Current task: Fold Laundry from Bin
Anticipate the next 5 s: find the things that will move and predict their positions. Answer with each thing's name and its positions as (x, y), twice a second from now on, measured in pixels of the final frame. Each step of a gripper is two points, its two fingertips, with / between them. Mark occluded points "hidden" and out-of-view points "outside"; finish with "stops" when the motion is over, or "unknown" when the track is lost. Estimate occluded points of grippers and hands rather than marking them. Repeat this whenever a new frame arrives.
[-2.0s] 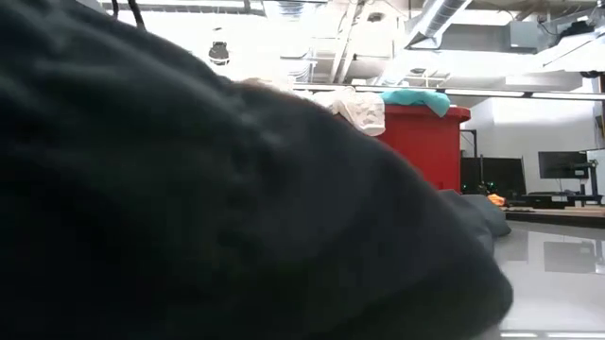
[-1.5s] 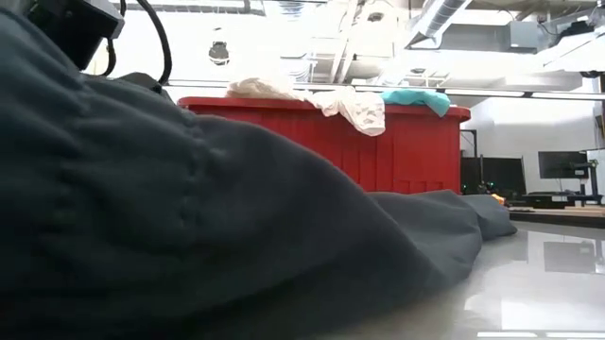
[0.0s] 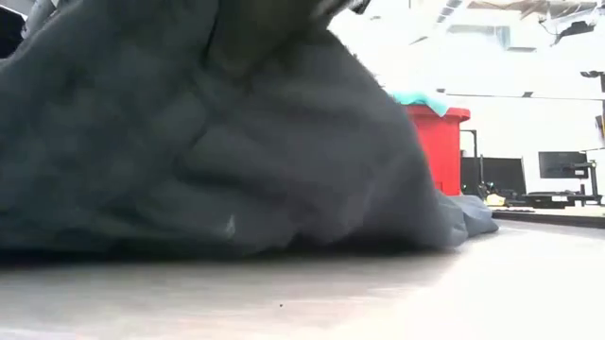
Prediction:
dark gray pants: (222, 142) (253, 135) (277, 135) (281, 133) (264, 125) (277, 125) (284, 147) (282, 164) (271, 171) (251, 181) (239, 181)
robot's left gripper: (178, 249)/(178, 249) (182, 157)/(182, 157) (222, 66)/(222, 66) (241, 178)/(241, 178) (181, 269)/(181, 269) (168, 274)/(168, 274) (157, 271)/(157, 271) (163, 262)/(163, 262) (166, 260)/(166, 260) (162, 259)/(162, 259) (166, 219)/(166, 219)
robot's right gripper: (247, 77)/(249, 80) outside/(319, 7) outside outside outside (354, 1)/(357, 3) (336, 89)/(339, 89) (331, 152)/(333, 152) (308, 157)/(313, 157) (296, 143)/(313, 145) (311, 17)/(315, 33)

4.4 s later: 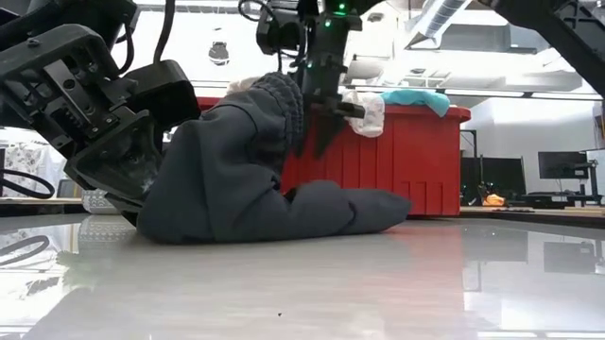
dark gray pants: (253, 181) (241, 181) (231, 181) (230, 181) (230, 181) (230, 181) (228, 186) (257, 192) (280, 196) stops
robot's left gripper: (162, 260)/(162, 260) (169, 237)/(169, 237) (144, 204)/(143, 197) outside outside (249, 79)/(249, 79) (223, 131)/(223, 131) (174, 176)/(174, 176) (198, 111)/(198, 111) (183, 71)/(183, 71) (183, 140)/(183, 140)
robot's right gripper: (297, 155)/(316, 156) (310, 32)/(316, 45) (281, 88)/(287, 96) (293, 94)/(297, 100) (340, 80)/(340, 83) (321, 87)/(319, 90) (320, 178)/(320, 178) (363, 219)/(363, 219) (385, 231)/(384, 230) (333, 84)/(331, 87) (268, 120)/(267, 125)

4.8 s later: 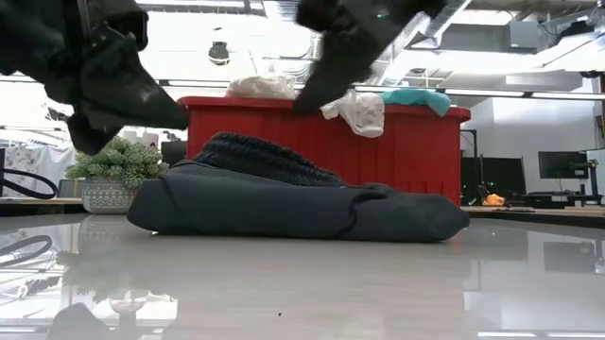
dark gray pants: (284, 195) (284, 195) (287, 195) (305, 199) (321, 200) (321, 200) (321, 200) (322, 201) (385, 205) (489, 209) (506, 209)
robot's left gripper: (188, 121)/(188, 121) (179, 147)/(179, 147) (176, 155)/(176, 155) (176, 156)/(176, 156) (176, 156)/(176, 156) (175, 155)/(175, 155) (204, 79)/(204, 79) (208, 8)/(208, 8) (197, 29)/(197, 29) stops
robot's right gripper: (294, 106)/(291, 114) (276, 156)/(271, 160) (283, 143)/(284, 143) (305, 170)/(306, 170) (313, 152)/(315, 151) (319, 106)/(320, 109) (305, 112)/(305, 112) (262, 160)/(262, 160) (310, 212)/(310, 212) (460, 216)/(460, 216) (453, 144)/(453, 143)

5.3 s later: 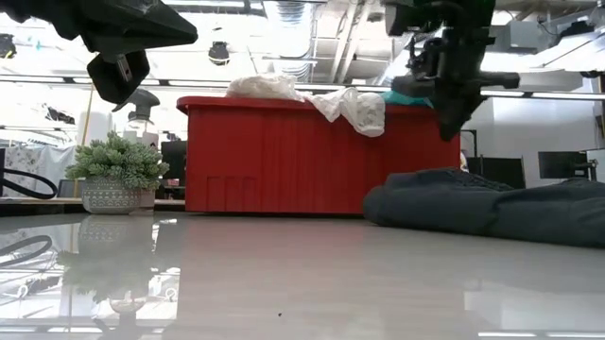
dark gray pants: (506, 209) (506, 209) (506, 209) (506, 209) (506, 209) (506, 209) (508, 211) (506, 211) (472, 211) (463, 211) (463, 211)
robot's left gripper: (196, 34)/(196, 34) (216, 1)/(216, 1) outside outside outside outside outside outside (224, 23)/(224, 23) (307, 32)/(307, 32) (412, 117)/(412, 117)
robot's right gripper: (445, 140)/(448, 140) (448, 83)/(450, 86) (448, 19)/(448, 19) outside (481, 5)/(481, 5) (476, 126)/(476, 126) (475, 194)/(475, 194) (492, 226)/(492, 226) (409, 189)/(409, 189) (394, 36)/(394, 36) outside

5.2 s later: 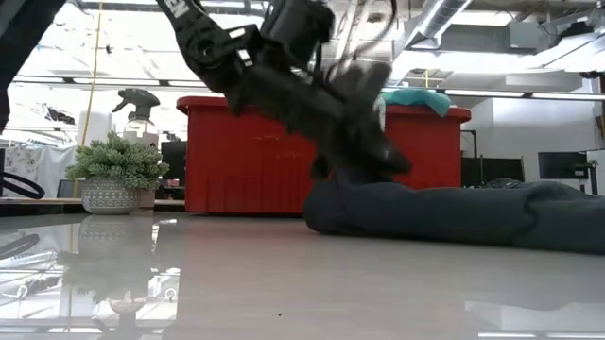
dark gray pants: (463, 211) (342, 212) (221, 212) (99, 213) (99, 213) (95, 213) (85, 213) (76, 213) stops
robot's left gripper: (413, 169)/(413, 169) (328, 259)/(328, 259) (18, 219)/(18, 219) outside (100, 60)/(100, 60) (91, 156)/(91, 156) outside outside outside outside outside

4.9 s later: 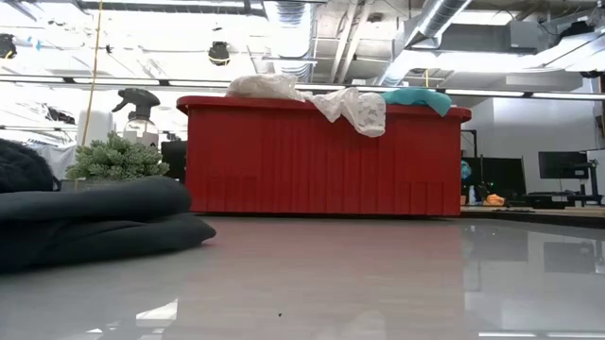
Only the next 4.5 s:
white garment: (320, 101) (320, 101) (320, 101) (320, 101) (320, 101) (320, 102) (320, 104) (320, 104) (324, 84) (331, 53)
robot's left gripper: outside outside outside outside (282, 24)/(284, 15) (287, 81)/(289, 77) (275, 93)/(275, 90) (270, 95)/(272, 93) (281, 36)/(281, 36) outside
robot's right gripper: outside outside outside outside (373, 4)/(381, 13) (396, 19)/(401, 25) (397, 31)/(402, 37) (393, 28)/(399, 34) (389, 23)/(395, 30) (376, 1)/(381, 13)

